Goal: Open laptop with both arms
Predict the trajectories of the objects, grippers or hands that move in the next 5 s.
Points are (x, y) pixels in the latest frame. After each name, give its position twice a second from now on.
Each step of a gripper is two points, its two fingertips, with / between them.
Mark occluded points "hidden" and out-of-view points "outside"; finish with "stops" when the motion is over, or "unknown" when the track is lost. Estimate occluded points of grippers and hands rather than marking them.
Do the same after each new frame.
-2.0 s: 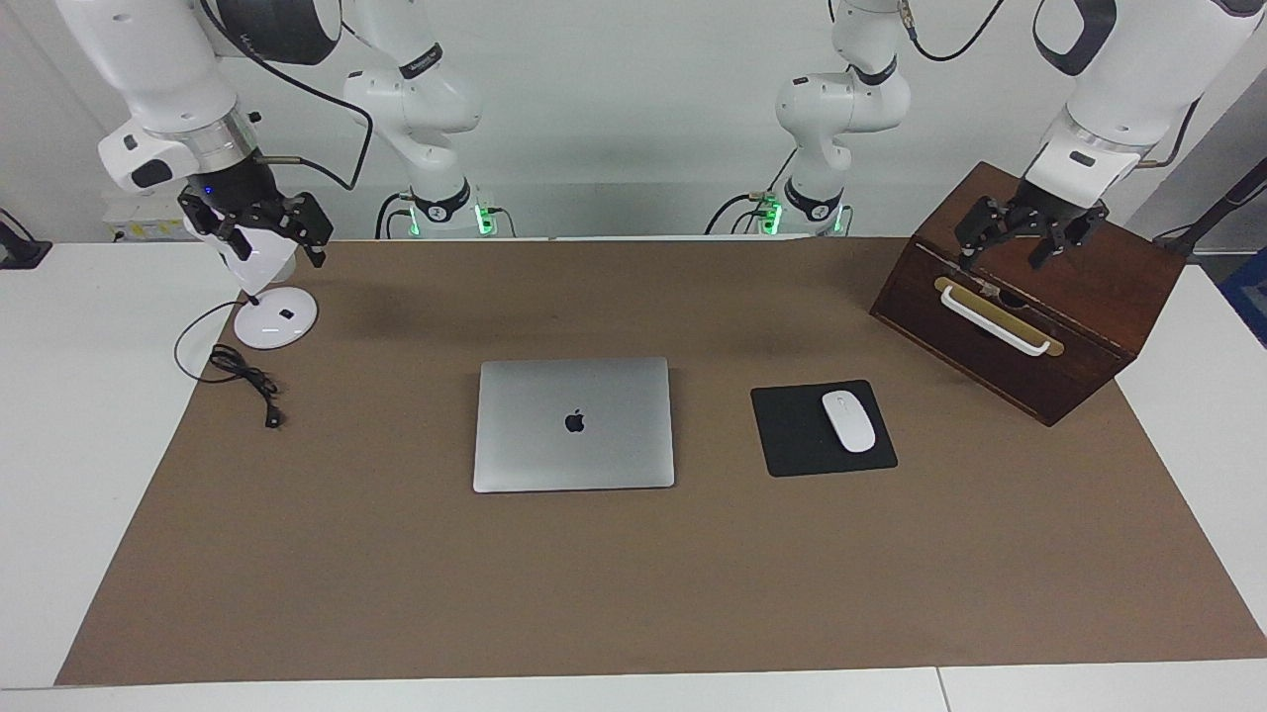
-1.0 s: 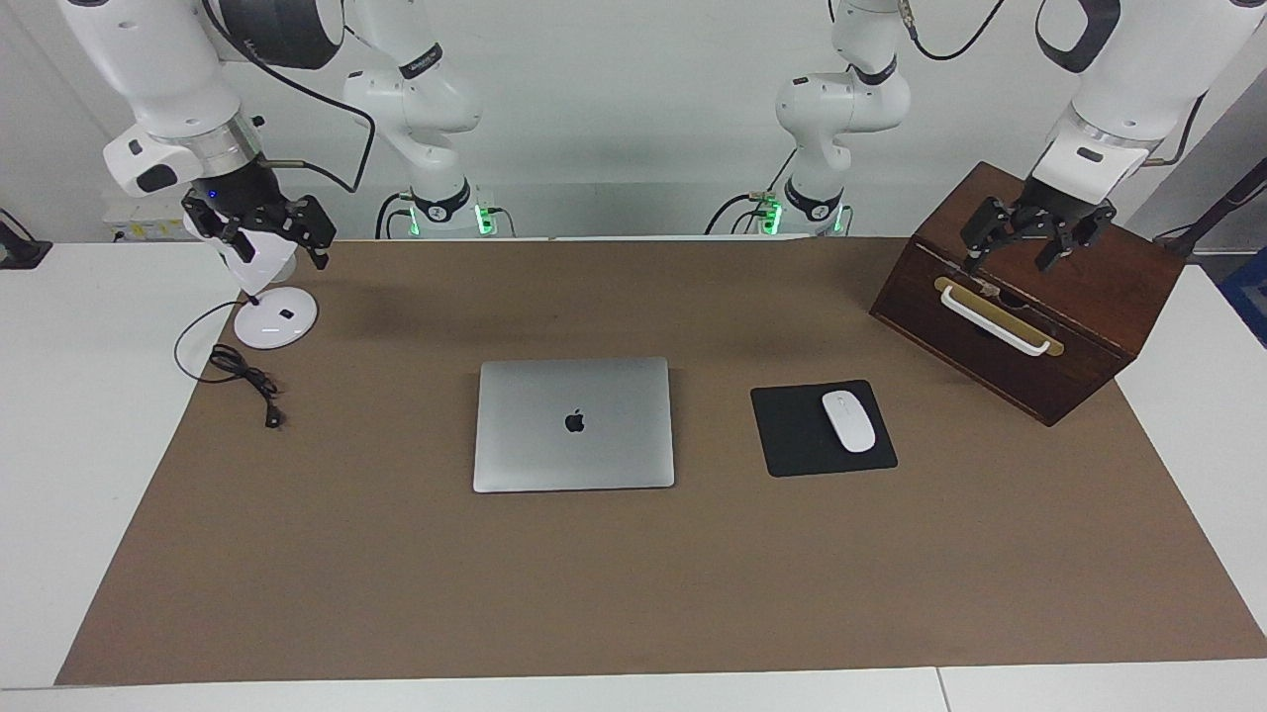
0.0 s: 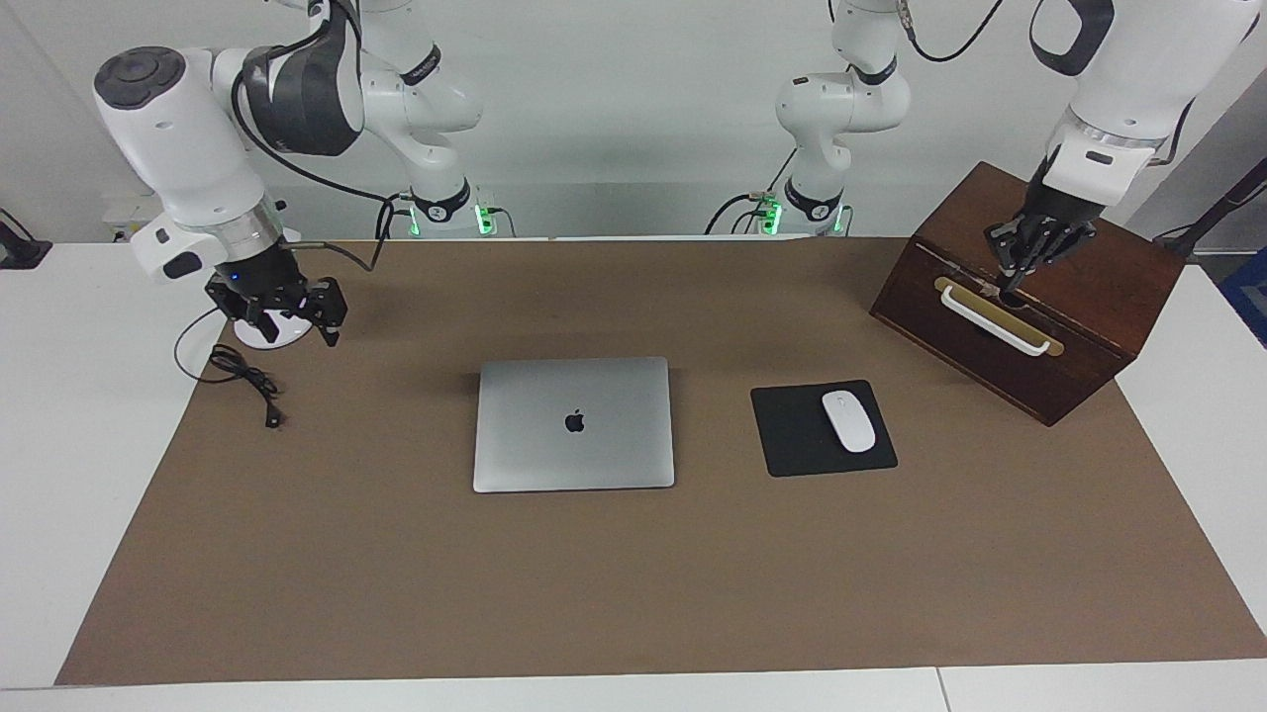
robot's left gripper: (1005, 285)/(1006, 285) (956, 308)/(957, 308) (880, 326)/(881, 326) (809, 337)/(809, 338) (742, 353)/(742, 354) (702, 360)/(702, 360) (680, 368)/(681, 368) (671, 377)/(671, 377) (666, 381)/(667, 381) (661, 378)/(661, 378) (655, 376)/(655, 376)
robot's right gripper: (278, 338)/(333, 341) (364, 383)/(419, 383) (449, 366)/(488, 372) (498, 351)/(525, 363) (520, 332)/(539, 351) (540, 327)/(557, 345) (541, 332)/(559, 347) (539, 342)/(560, 357) (545, 342)/(568, 358) (542, 354)/(566, 368) (543, 357)/(567, 371)

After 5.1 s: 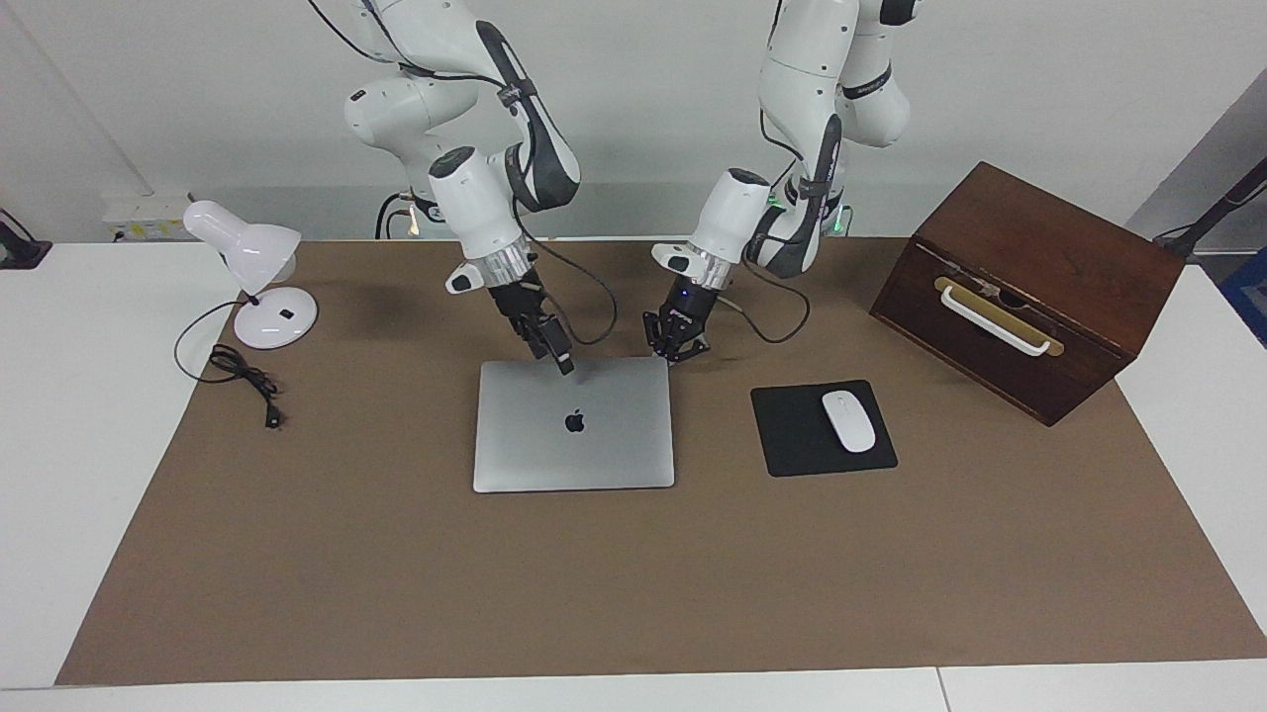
robot's right gripper: (543, 357)/(567, 371) (543, 358)/(568, 371) (546, 357)/(567, 372) (562, 371)/(579, 386) (571, 387)/(590, 400) (548, 413)/(575, 423) (546, 438)/(575, 450) (547, 453)/(580, 464) (549, 464)/(583, 476) (550, 473)/(583, 486) (551, 462)/(587, 476)

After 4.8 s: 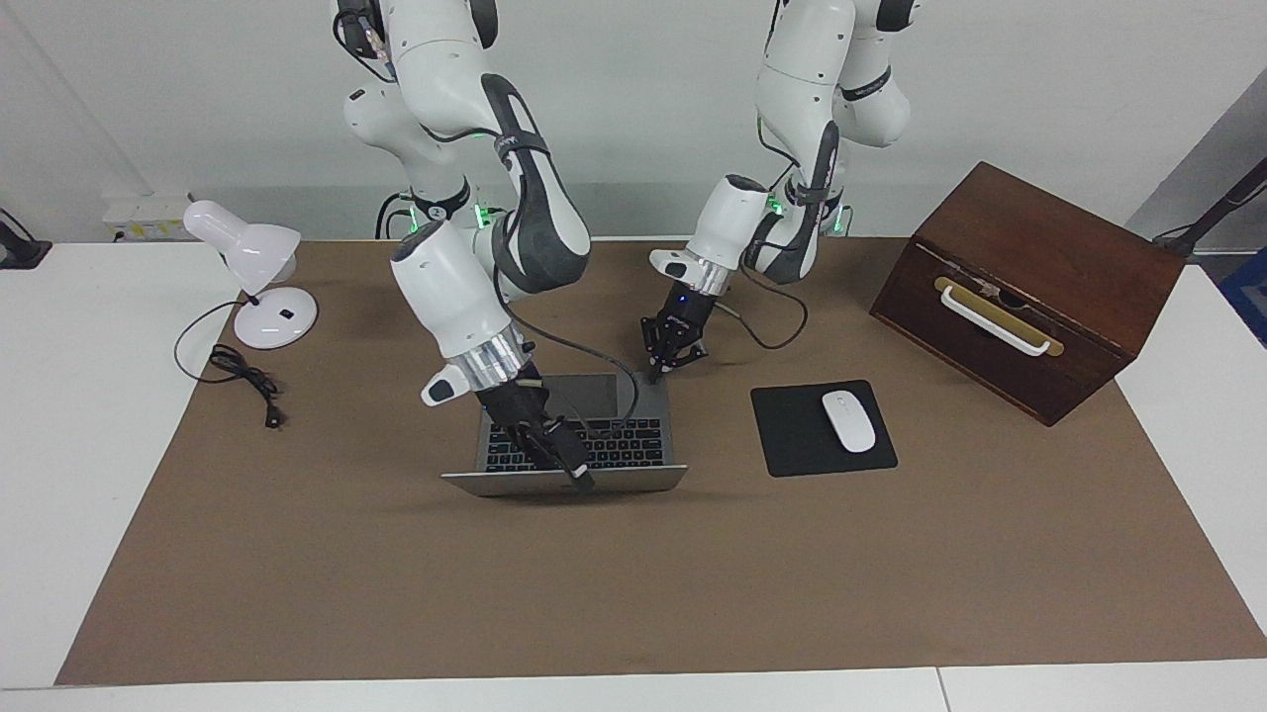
robot's left gripper: (653, 382)/(653, 382) (654, 384)/(655, 385) (658, 394)/(659, 394) (679, 383)/(680, 383) (723, 363)/(724, 363) (808, 358)/(808, 358) (901, 329)/(947, 337) (952, 319)/(1017, 324) (966, 304)/(1031, 308) (988, 256)/(1056, 261) (967, 277)/(1035, 277)
robot's right gripper: (554, 471)/(589, 484) (539, 439)/(575, 455) (519, 381)/(561, 398) (444, 323)/(497, 335) (362, 297)/(425, 304) (280, 263)/(350, 270) (266, 260)/(333, 269) (257, 258)/(323, 269) stops

